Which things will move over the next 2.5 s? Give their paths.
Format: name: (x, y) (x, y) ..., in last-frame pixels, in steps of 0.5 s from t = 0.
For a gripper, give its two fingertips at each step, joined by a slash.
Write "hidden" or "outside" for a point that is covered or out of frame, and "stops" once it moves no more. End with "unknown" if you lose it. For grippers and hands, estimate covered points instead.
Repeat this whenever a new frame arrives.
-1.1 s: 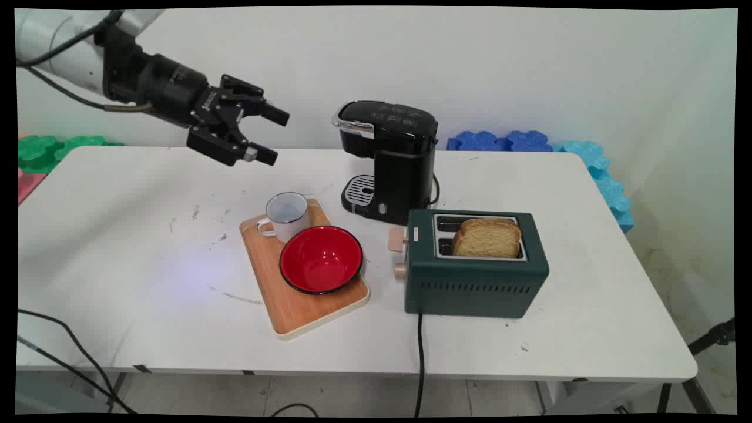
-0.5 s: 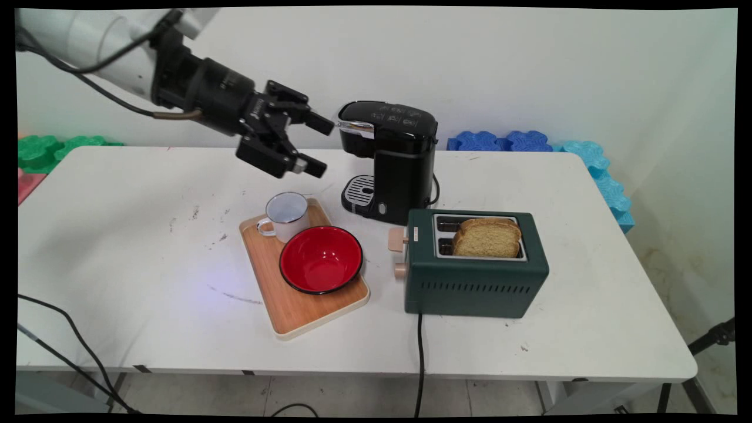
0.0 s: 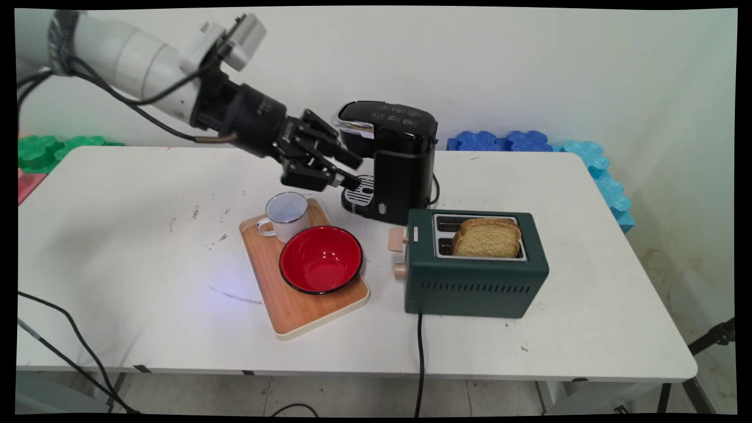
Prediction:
black robot gripper: (360, 163)/(357, 183) (374, 193)/(372, 199) (383, 210)/(380, 216) (391, 222)/(388, 228) (399, 231)/(397, 237) (403, 237)/(400, 242)

